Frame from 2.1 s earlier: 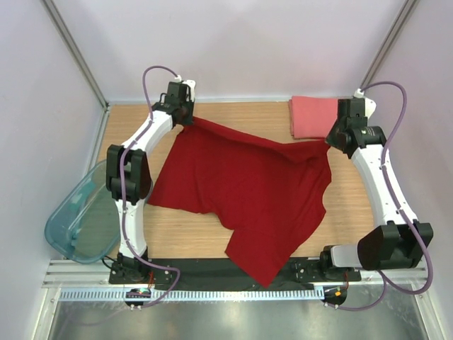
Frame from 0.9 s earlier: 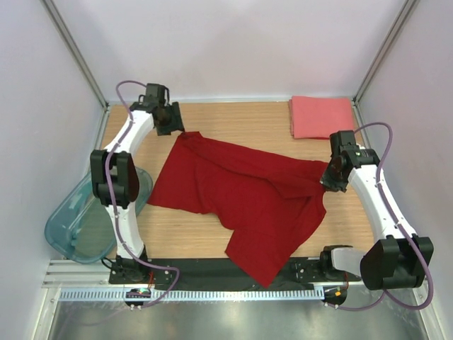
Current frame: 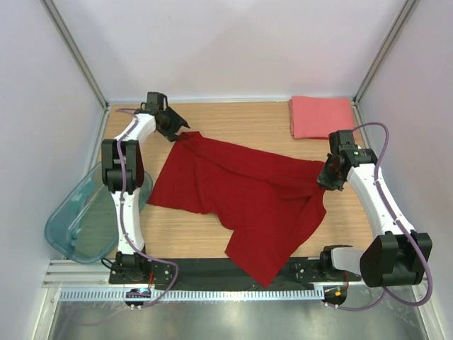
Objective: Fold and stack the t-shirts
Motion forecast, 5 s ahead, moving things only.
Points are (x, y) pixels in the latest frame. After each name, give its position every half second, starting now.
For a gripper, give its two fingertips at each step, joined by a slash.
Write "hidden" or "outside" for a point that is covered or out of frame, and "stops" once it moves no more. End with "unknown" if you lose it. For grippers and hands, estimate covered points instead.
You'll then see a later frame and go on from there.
robot's left gripper: (182, 137)/(189, 127) (183, 135)/(190, 126) (185, 138)/(190, 130) (186, 133)/(191, 124) (178, 107)/(180, 99) (186, 118)/(189, 114) (182, 140)/(186, 136) (185, 139)/(190, 135) (188, 137)/(192, 133) (189, 136)/(193, 132) (189, 132)/(193, 128)

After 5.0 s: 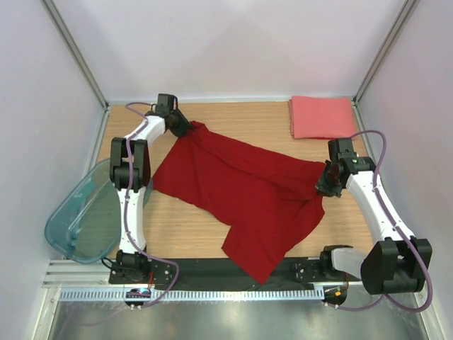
dark red t-shirt: (245, 192) (245, 192) (245, 192) (245, 191) (247, 185) (248, 174) (248, 147) (268, 174) (226, 180) (231, 185) (216, 222)
robot's left gripper: (189, 133)/(193, 129) (189, 135)/(193, 132) (191, 136)/(192, 135) (191, 126)/(191, 126) (190, 104)/(190, 104) (184, 88)/(184, 88) (148, 50)/(148, 50) (76, 60)/(76, 60) (87, 47)/(87, 47) (52, 72)/(52, 72) outside
robot's right gripper: (320, 193)/(320, 193) (320, 193)/(320, 193) (320, 192)/(320, 192) (320, 191)/(320, 191) (333, 157)/(333, 157) (346, 122)/(346, 122) (375, 104)/(375, 104) (419, 138)/(419, 138) (408, 115)/(408, 115) (437, 150)/(437, 150) outside

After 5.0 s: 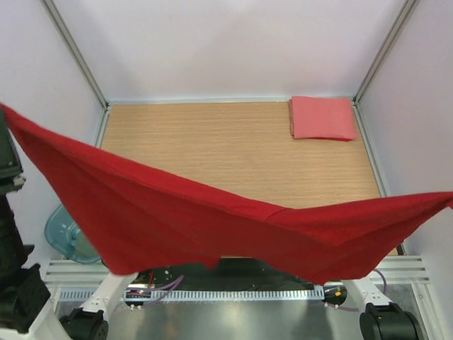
dark red t-shirt: (216, 223) (228, 199) (249, 198) (251, 196) (249, 201) (245, 205) (244, 206) (244, 207) (245, 206) (245, 206) (249, 200)
robot's left gripper: outside (153, 56)/(153, 56) (196, 106)/(196, 106) (205, 102)/(205, 102) (197, 120)/(197, 120) (188, 126)/(188, 126) (187, 138)/(187, 138) (184, 141)/(187, 139) (183, 121)/(191, 116) (203, 136)/(208, 132) (198, 136)/(203, 132)
robot's right gripper: outside (362, 112)/(362, 112) (344, 136)/(344, 136) (346, 140)/(346, 140) (332, 167)/(332, 167) (325, 194)/(325, 194) (324, 208)/(324, 208) (322, 215)/(323, 216) (325, 186)/(339, 194) (326, 187)/(334, 191) (328, 176)/(328, 176)

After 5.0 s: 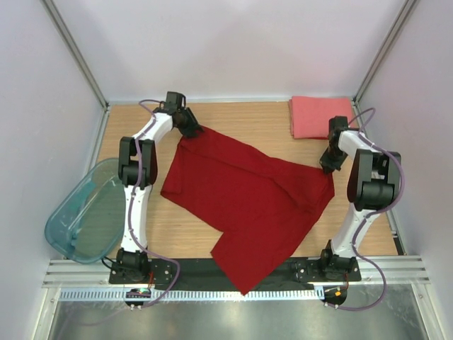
dark red t-shirt: (249, 199) (254, 190) stops
robot's left gripper: (198, 135)/(203, 131) (184, 131)/(196, 125) (185, 154)/(192, 153) (183, 178)/(191, 178) (184, 186)/(189, 186) (166, 180)/(168, 180) (160, 158)/(174, 155) (178, 187)/(187, 187) (179, 189)/(188, 189) (182, 189)/(182, 189) (160, 172)/(160, 172)
robot's right gripper: (328, 173)/(328, 173) (332, 151)/(343, 155) (285, 166)/(297, 167) (279, 203)/(283, 204) (280, 205)/(280, 205) (284, 209)/(284, 209) (288, 208)/(288, 208) stops

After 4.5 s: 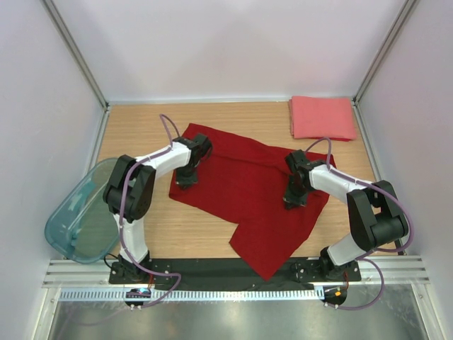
translucent teal plastic bin: (98, 211) (98, 211) (98, 215) (98, 221) stops
robot's left gripper: (182, 188)/(182, 188) (158, 171)/(158, 171) (146, 172)/(154, 171) (158, 158)/(173, 156) (200, 155)/(213, 154) (203, 178)/(214, 178) (202, 177)/(214, 177) (200, 178)/(212, 179) (199, 180)/(211, 180) stops
robot's right gripper: (287, 208)/(287, 208) (288, 208)/(288, 208) (288, 208)/(288, 208) (289, 206)/(289, 206) (305, 183)/(310, 185) (291, 182)/(291, 183) (288, 177)/(290, 178) (288, 175)/(292, 175) (289, 177)/(291, 178) (291, 173)/(291, 173) (284, 178)/(284, 178)

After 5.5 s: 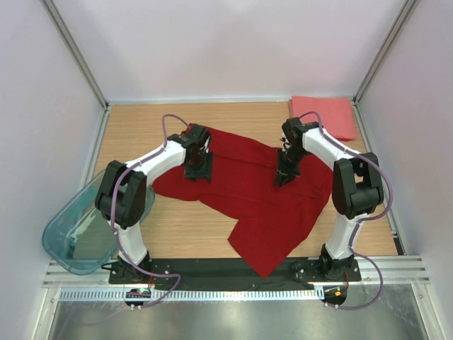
robot's left gripper: (197, 181)/(209, 181) (197, 159)/(209, 158) (193, 150)/(203, 145) (192, 149)/(201, 144) (194, 161)/(202, 156) (201, 161)/(209, 157) (255, 181)/(264, 179) (263, 185)/(274, 184) (270, 185)/(278, 184) (276, 187)/(281, 187) (277, 185)/(277, 185)
robot's right gripper: (276, 185)/(279, 186) (314, 156)/(320, 161) (329, 161)/(336, 167) (323, 178)/(330, 184) (314, 192)/(321, 197) (316, 191)/(323, 196) (318, 191)/(318, 191) (312, 186)/(312, 186) (311, 181)/(311, 181) (311, 181)/(311, 181) (315, 185)/(315, 185)

